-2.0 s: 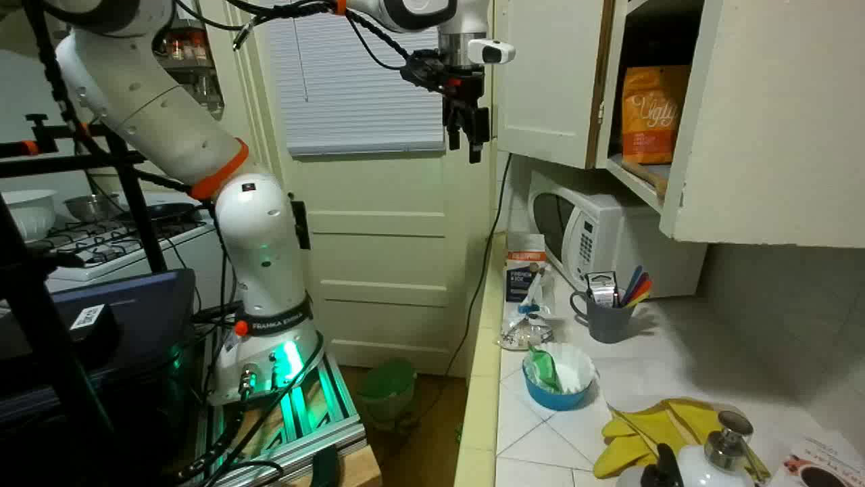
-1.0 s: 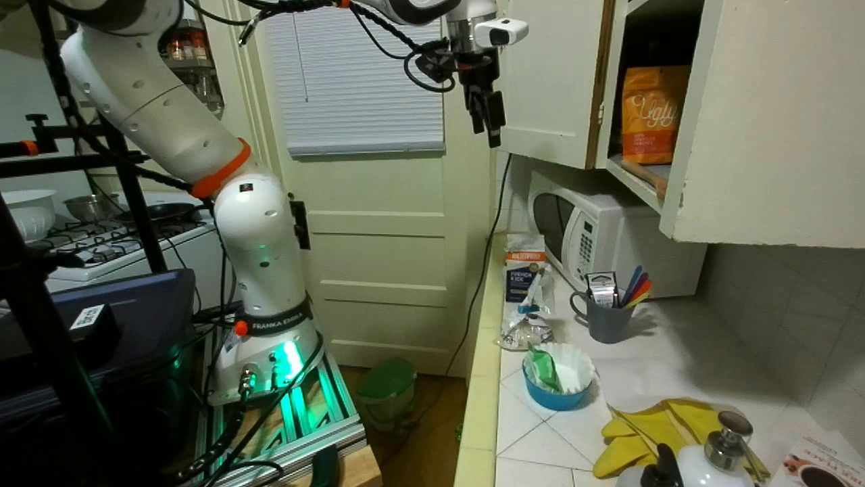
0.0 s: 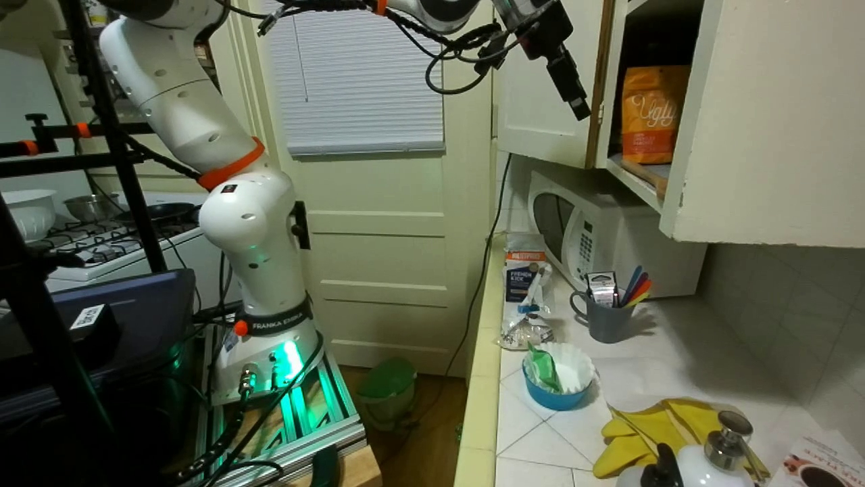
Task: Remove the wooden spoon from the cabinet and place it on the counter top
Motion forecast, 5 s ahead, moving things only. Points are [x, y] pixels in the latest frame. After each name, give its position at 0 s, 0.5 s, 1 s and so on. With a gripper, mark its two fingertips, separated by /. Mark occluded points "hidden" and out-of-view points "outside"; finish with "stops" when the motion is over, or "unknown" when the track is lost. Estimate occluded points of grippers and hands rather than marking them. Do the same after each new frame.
gripper: [585, 117]/[581, 102] [588, 150]/[603, 133] [590, 164]/[619, 143] [593, 183]/[638, 159] [578, 198]/[625, 179] [584, 186]/[633, 166] [590, 180]/[641, 158] [596, 181]/[647, 158] [604, 188]/[655, 166] [619, 187]/[673, 164] [630, 196]/[686, 174]

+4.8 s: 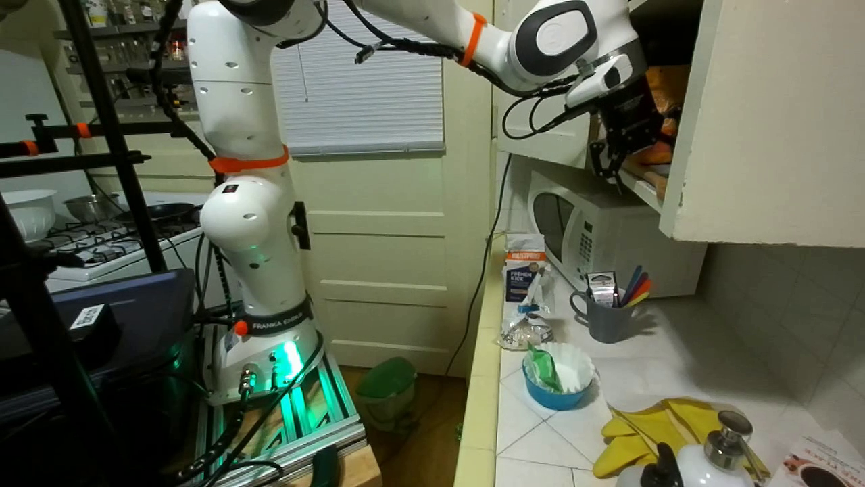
wooden spoon: [650, 179] [650, 180] [649, 181] [646, 183] [632, 185] [615, 176] [602, 163] [589, 159] [576, 154] [560, 165] [526, 199]
gripper: [626, 194]/[682, 172] [637, 198]/[684, 179] [638, 196]/[673, 183] [629, 191]/[650, 183] [622, 187]/[636, 182] [601, 183]/[613, 177] [576, 163]/[586, 157] [553, 163]/[562, 158] [555, 160]/[563, 154] [549, 165]/[557, 160] [513, 205]/[520, 201]

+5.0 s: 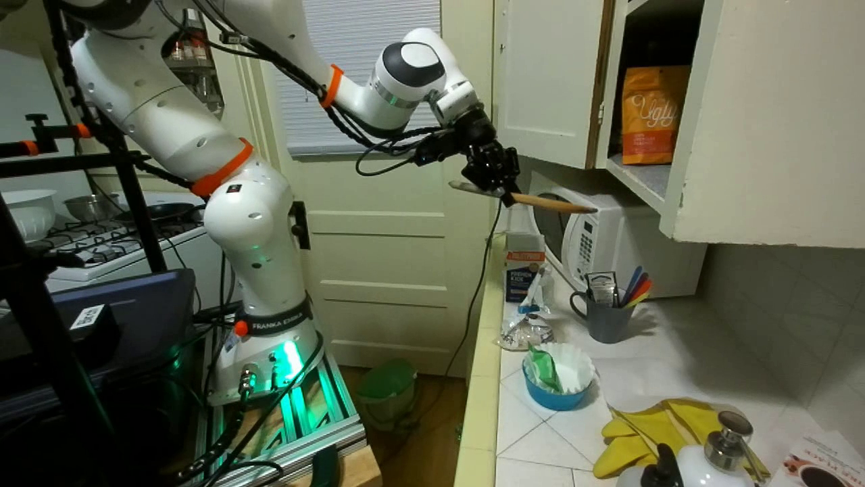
wooden spoon: [526, 199] [518, 226] [523, 239] [535, 256] [563, 286] [575, 313] [564, 320] [552, 327] [543, 337] [537, 352] [537, 356]
gripper: [513, 205]/[520, 201] [511, 234]/[515, 230] [523, 253]/[524, 249] [531, 261]/[532, 257] [564, 295]/[563, 291] [572, 321]/[570, 316] [560, 336]/[559, 331] [548, 333]/[547, 328] [542, 337]/[541, 332] [545, 341]/[542, 327] [549, 318]/[545, 301]

